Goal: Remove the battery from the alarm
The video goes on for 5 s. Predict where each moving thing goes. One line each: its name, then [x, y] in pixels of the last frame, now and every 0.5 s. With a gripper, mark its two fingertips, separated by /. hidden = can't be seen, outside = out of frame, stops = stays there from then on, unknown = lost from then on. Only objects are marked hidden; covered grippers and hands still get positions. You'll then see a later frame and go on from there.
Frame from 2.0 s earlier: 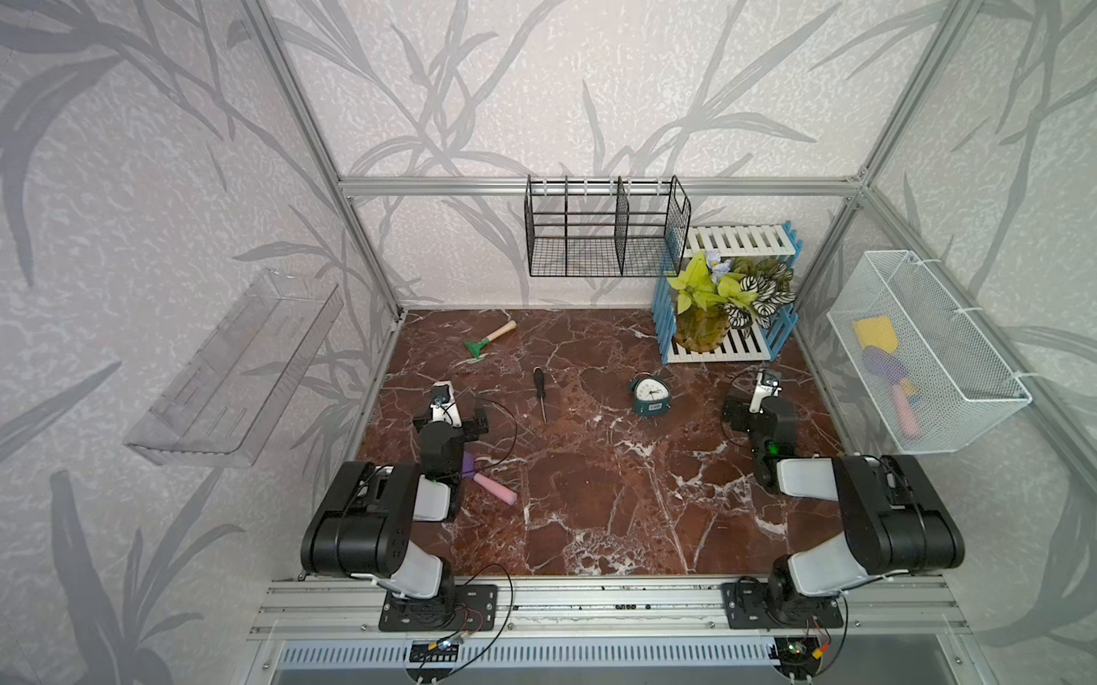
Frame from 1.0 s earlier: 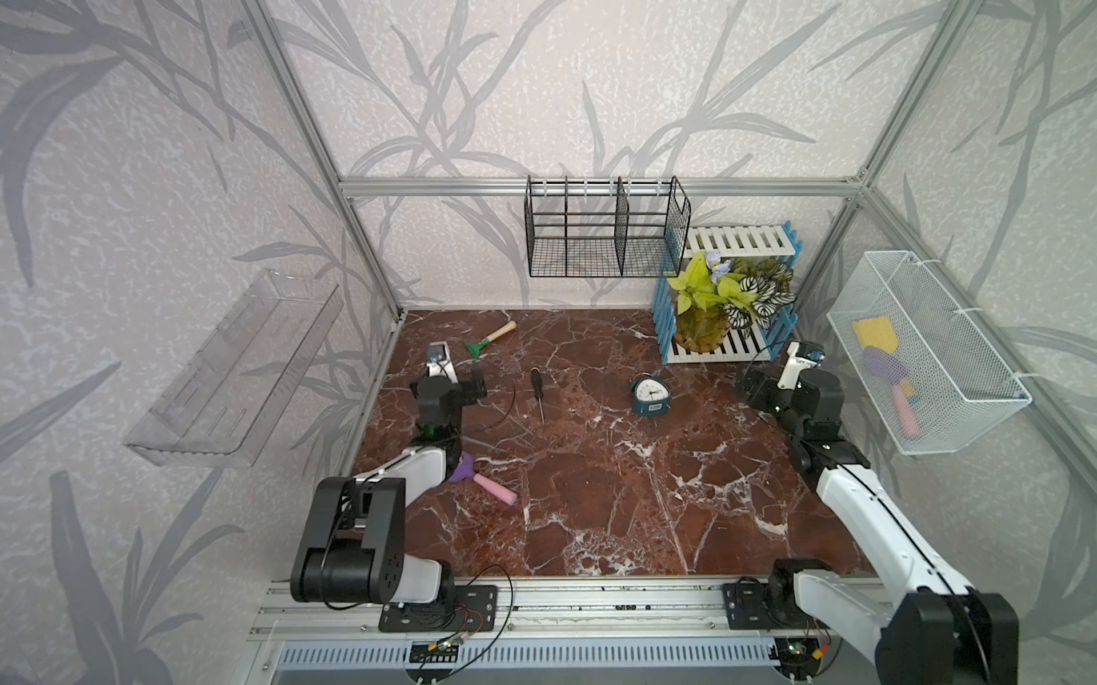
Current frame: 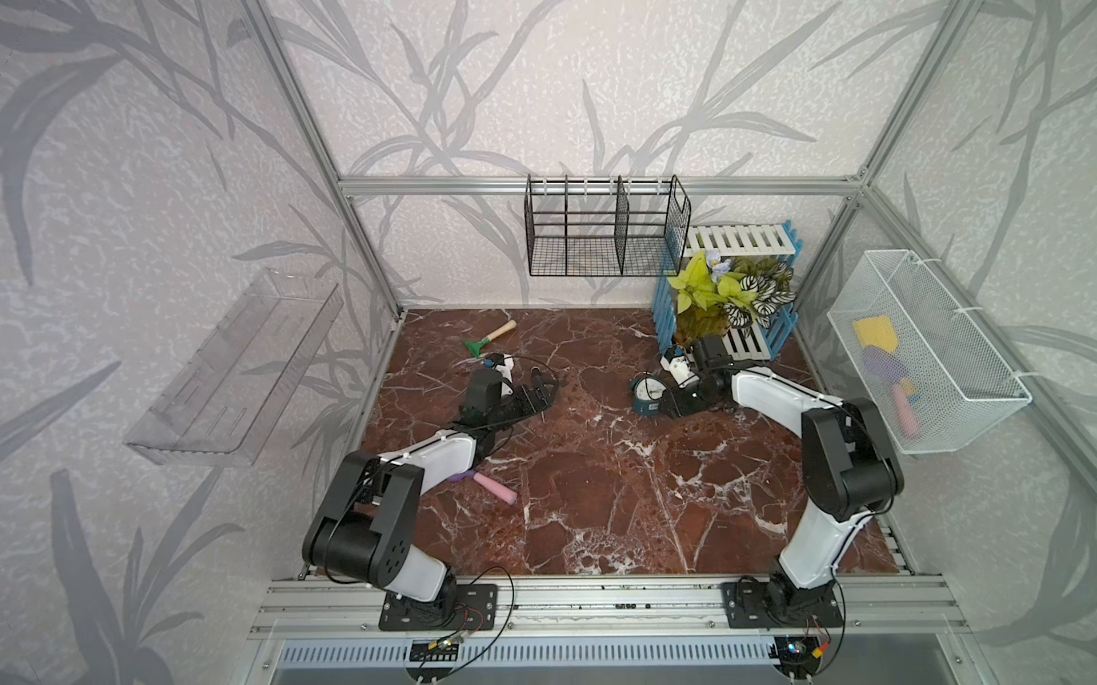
teal alarm clock: [650, 396] [648, 394] [640, 404] [636, 409] [633, 409] [634, 406] [627, 358] [624, 373] [627, 375] [636, 378] [649, 383]
robot's left gripper: [530, 398]/[557, 385] [538, 399]/[563, 385] [606, 419]/[625, 400] [623, 425]/[635, 397] [628, 422]/[632, 402] [628, 415]/[635, 400] [608, 353]/[625, 371] [616, 360]/[615, 380] [625, 360]/[624, 380] [607, 372]/[622, 417] [569, 380]/[588, 381]
robot's right gripper: [658, 406]/[673, 402] [662, 402]/[662, 402] [657, 407]/[658, 407] [649, 411]/[649, 411] [645, 415]/[646, 415] [642, 409]/[658, 413] [677, 353]/[688, 378] [640, 354]/[638, 395] [631, 355]/[629, 380] [645, 354]/[645, 375] [650, 383]/[657, 386]

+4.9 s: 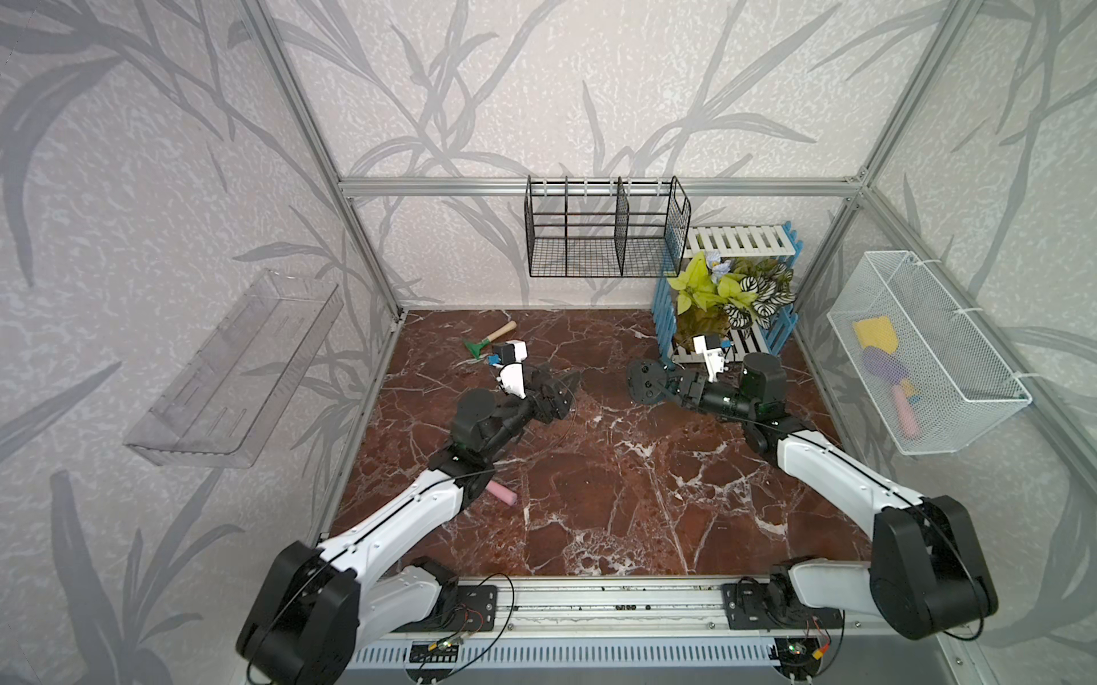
teal alarm clock: [650, 380] [644, 394] [644, 396] [642, 397] [639, 399] [636, 399] [639, 392] [638, 392] [646, 405] [648, 421] [641, 429]
small black battery cover: [638, 384] [631, 397] [631, 401] [627, 402] [624, 402] [620, 401] [624, 394] [604, 397] [579, 427] [564, 449] [564, 449]
robot's left gripper: [552, 365]/[579, 374] [600, 396]/[614, 395] [612, 406]/[622, 405] [612, 405]/[621, 404] [606, 404]/[617, 403] [606, 402]/[618, 400] [611, 397]/[620, 395] [610, 399]/[619, 395] [611, 403]/[620, 398] [533, 402]/[555, 396] [525, 370]/[547, 368]
robot's right gripper: [651, 376]/[658, 381] [647, 394]/[654, 394] [644, 396]/[651, 395] [641, 396]/[651, 396] [632, 399]/[646, 398] [628, 397]/[644, 396] [631, 391]/[645, 392] [635, 390]/[646, 394] [642, 405]/[656, 411] [639, 419]/[656, 421] [634, 423]/[648, 426]

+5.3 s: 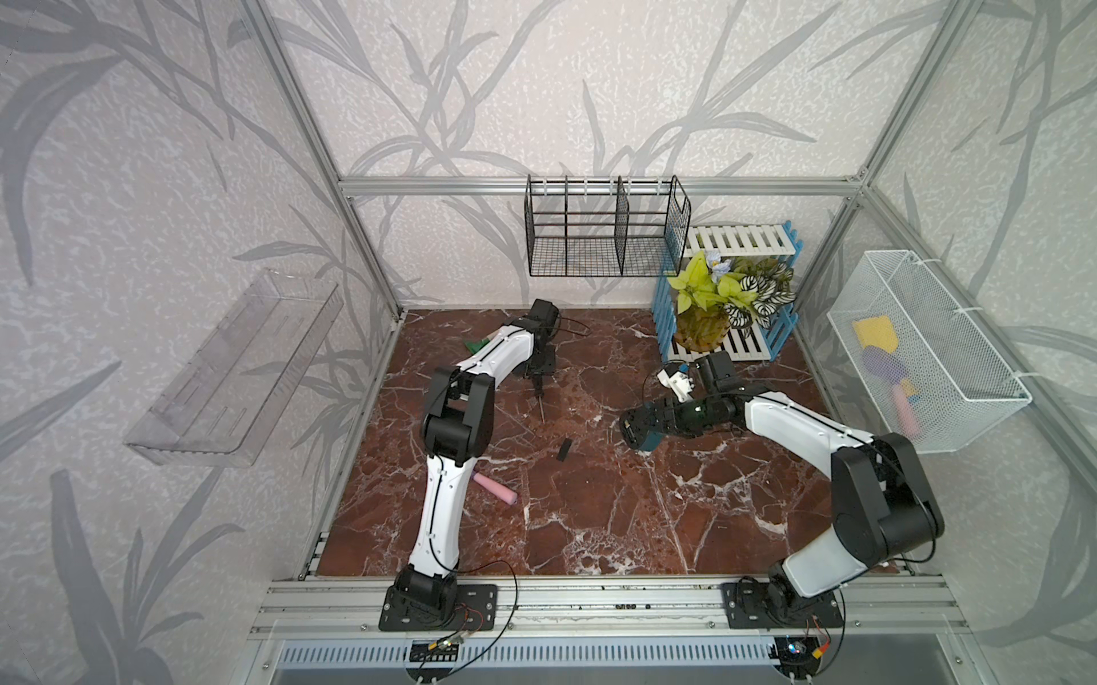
teal alarm clock: [643, 428] [644, 428] [634, 440] [636, 442] [636, 442] [636, 442] [636, 442] [636, 442] [636, 442] [636, 442] [617, 452]
black screwdriver with orange cap: [540, 392] [538, 392] [555, 392] [591, 387] [620, 377] [621, 379] [609, 387] [588, 401] [584, 414] [576, 418] [537, 413]
black and gold battery: [627, 432] [629, 432] [620, 437] [626, 438] [626, 438] [626, 438] [626, 438] [626, 438] [626, 438] [624, 437] [602, 445]
robot's left gripper: [528, 370]/[546, 370] [537, 379]/[545, 378] [555, 375]/[563, 373] [589, 362]/[595, 362] [617, 351]/[623, 351] [618, 354]/[626, 354] [620, 363]/[625, 363] [591, 405]/[599, 407] [589, 394]/[596, 397] [579, 396]/[586, 398] [540, 391]/[548, 393]
robot's right gripper: [637, 421]/[651, 426] [639, 421]/[652, 426] [631, 430]/[642, 441] [664, 417]/[691, 430] [621, 405]/[633, 399] [619, 406]/[620, 405] [625, 412]/[634, 401] [652, 467]/[662, 427] [635, 446]/[637, 409] [630, 454]/[632, 418] [607, 463]/[612, 429]

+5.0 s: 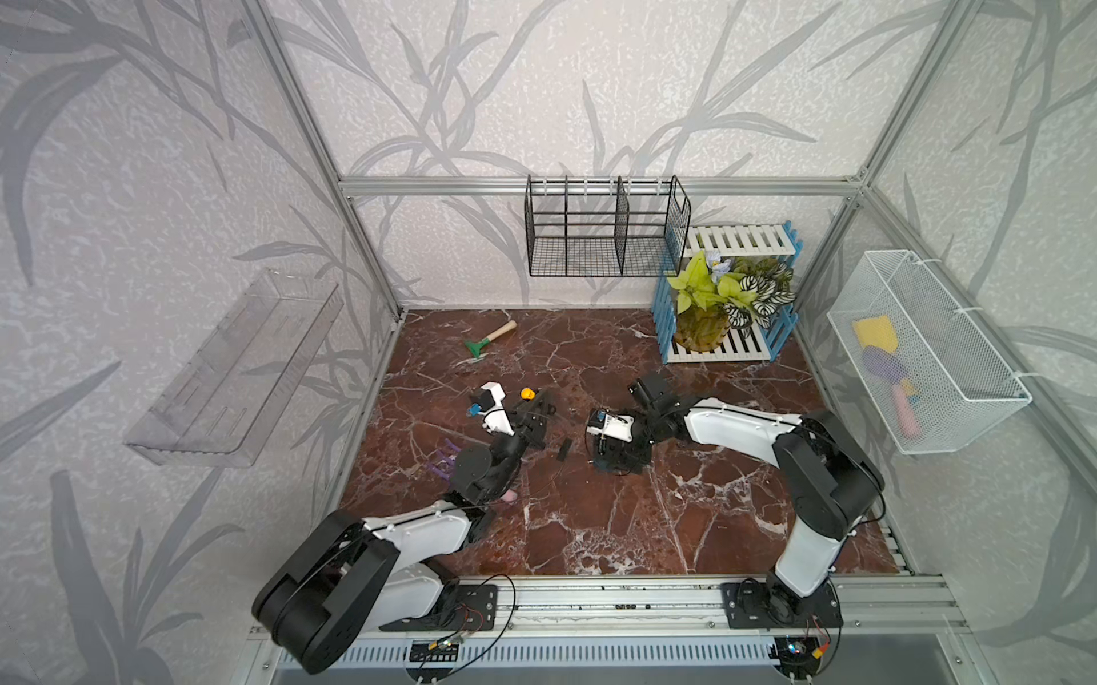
black screwdriver with orange cap: [537, 413] [533, 430] [545, 429] [556, 428] [567, 431] [577, 435] [574, 437] [566, 438] [572, 434] [564, 425] [564, 425]
robot's left gripper: [540, 391]/[548, 393] [534, 410]/[541, 412] [552, 407]/[559, 409] [555, 407]/[564, 409] [563, 405]/[571, 408] [574, 414]/[584, 418] [572, 415]/[582, 418] [555, 416]/[564, 418] [569, 413]/[578, 416] [559, 402]/[567, 403] [567, 404]/[575, 406]
robot's right gripper: [607, 463]/[612, 429] [586, 471]/[597, 434] stops

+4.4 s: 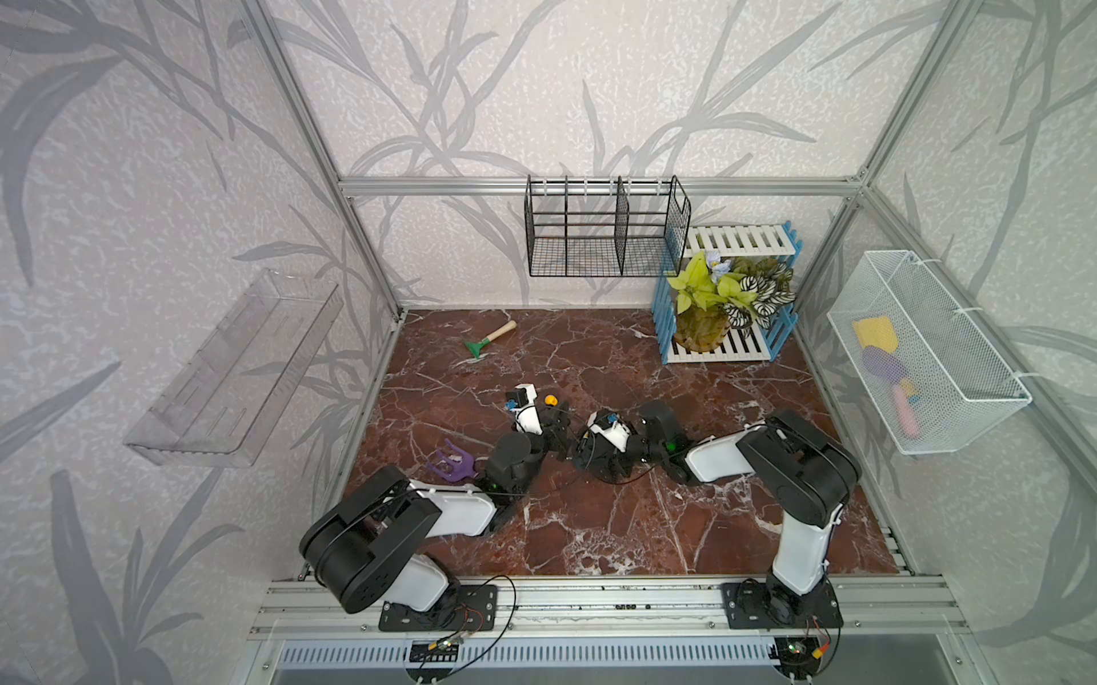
black screwdriver with orange cap: [564, 425] [564, 425] [564, 425] [564, 424] [562, 421] [560, 420] [555, 420] [562, 421] [539, 377] [520, 335] [517, 330]
black and gold battery: [583, 445] [583, 445] [583, 445] [583, 445] [582, 444] [581, 444] hidden [502, 382] stops
robot's left gripper: [560, 403]/[568, 403] [561, 404]/[569, 404] [578, 404]/[587, 408] [561, 403]/[569, 404] [572, 401]/[581, 402] [560, 397]/[568, 397] [557, 400]/[564, 398] [560, 401]/[567, 400] [525, 394]/[533, 393] [507, 322]/[511, 316] [503, 324]/[504, 316]

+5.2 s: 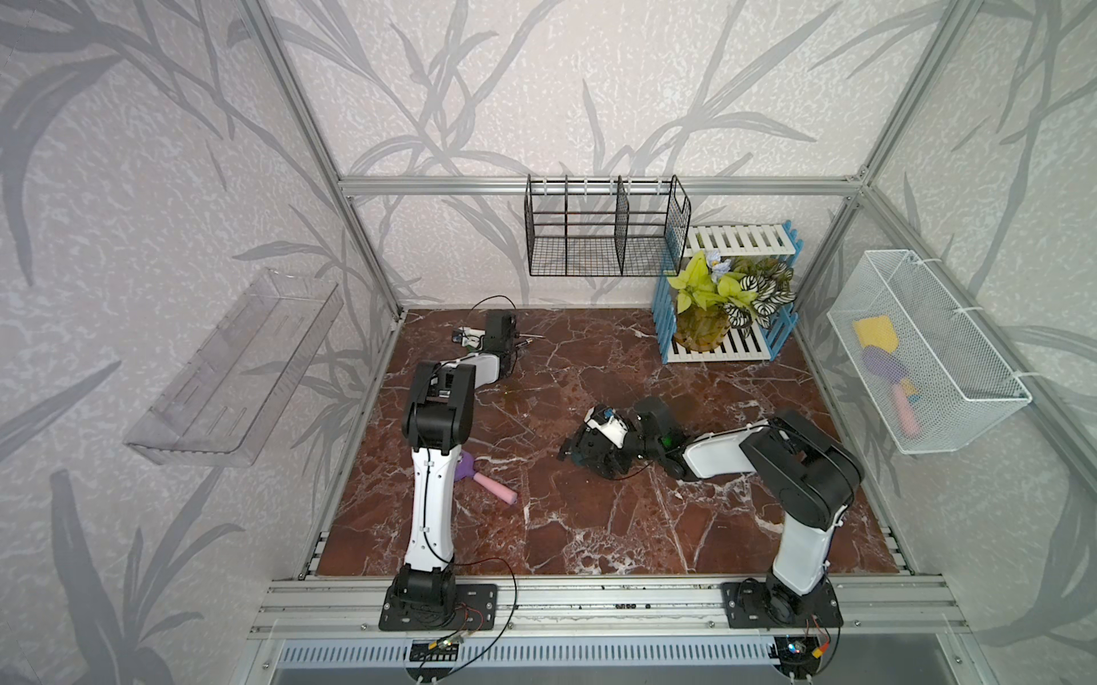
teal alarm clock: [591, 452] [591, 454] [590, 455] [588, 457] [588, 457] [588, 457] [587, 457] [586, 455] [588, 453] [608, 452] [628, 450]
black screwdriver with orange cap: [516, 336] [516, 351] [522, 384] [529, 417] [536, 420] [547, 407] [559, 400] stops
robot's left gripper: [499, 334]/[500, 326] [496, 347]/[497, 340] [500, 388]/[501, 380] [510, 416]/[512, 409] [505, 428]/[514, 398] [480, 433]/[502, 408] [508, 435]/[537, 423] [506, 431]/[534, 421] [510, 443]/[534, 434] [527, 442]/[549, 437] [544, 448]/[567, 448]
robot's right gripper: [579, 461]/[592, 431] [580, 462]/[593, 433] [585, 465]/[598, 435] [593, 469]/[607, 433] [603, 470]/[618, 434] [625, 445]/[637, 448] [615, 478]/[626, 487] [606, 466]/[614, 475] [610, 460]/[612, 462] [643, 458]/[643, 458] [663, 445]/[671, 447]

